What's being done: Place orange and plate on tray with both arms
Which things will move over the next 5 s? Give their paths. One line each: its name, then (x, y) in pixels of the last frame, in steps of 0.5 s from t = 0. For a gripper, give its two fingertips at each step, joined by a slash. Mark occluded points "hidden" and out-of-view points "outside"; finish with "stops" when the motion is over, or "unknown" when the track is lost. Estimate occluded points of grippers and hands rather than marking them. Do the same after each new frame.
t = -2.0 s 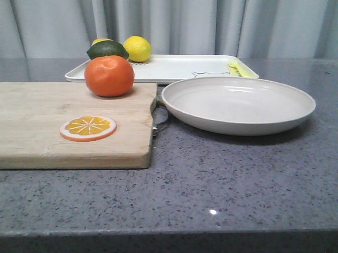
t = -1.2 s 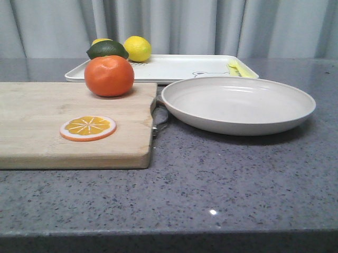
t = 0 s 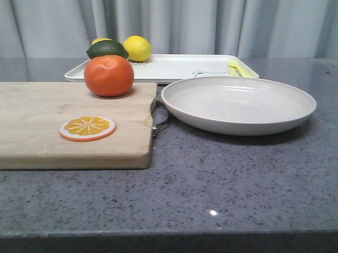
whole orange: (109, 76) (109, 76) (109, 76) (109, 76) (109, 76) (109, 76) (109, 74) (113, 65) (174, 47) (225, 71) (230, 91)
robot's left gripper: outside outside outside outside (61, 23)/(99, 12) (96, 55)/(131, 47) (98, 71)/(132, 65) (101, 68)/(129, 63) (163, 27)/(194, 20) (218, 70)/(253, 63) (218, 85)/(253, 80)

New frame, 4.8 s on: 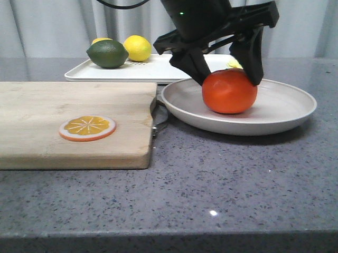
robot's left gripper: (218, 84)/(252, 79) (215, 85)/(255, 79) (213, 63)/(252, 57) (205, 23)/(228, 17) (147, 0)/outside outside outside outside stops
robot's right gripper: outside outside outside outside outside outside outside outside (295, 76)/(320, 78) (294, 95)/(310, 96) (299, 94)/(302, 95)

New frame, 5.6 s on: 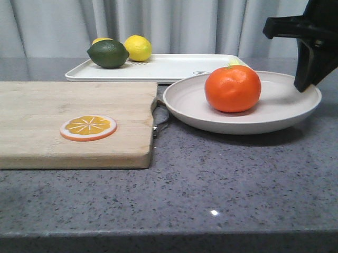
whole orange: (233, 89) (211, 42) (188, 28) (183, 36) (177, 45) (172, 52) (169, 56) stops
round white plate: (242, 102) (218, 56) (192, 40) (186, 46) (180, 52) (175, 58) (173, 63) stops
robot's right gripper: (299, 83)/(302, 84) (280, 42)/(282, 43) (246, 31)/(249, 32) (223, 43)/(225, 44) (217, 56)/(219, 57) (218, 55)/(219, 56) (215, 54)/(221, 57) (223, 38)/(224, 38) (230, 3)/(230, 3) outside outside

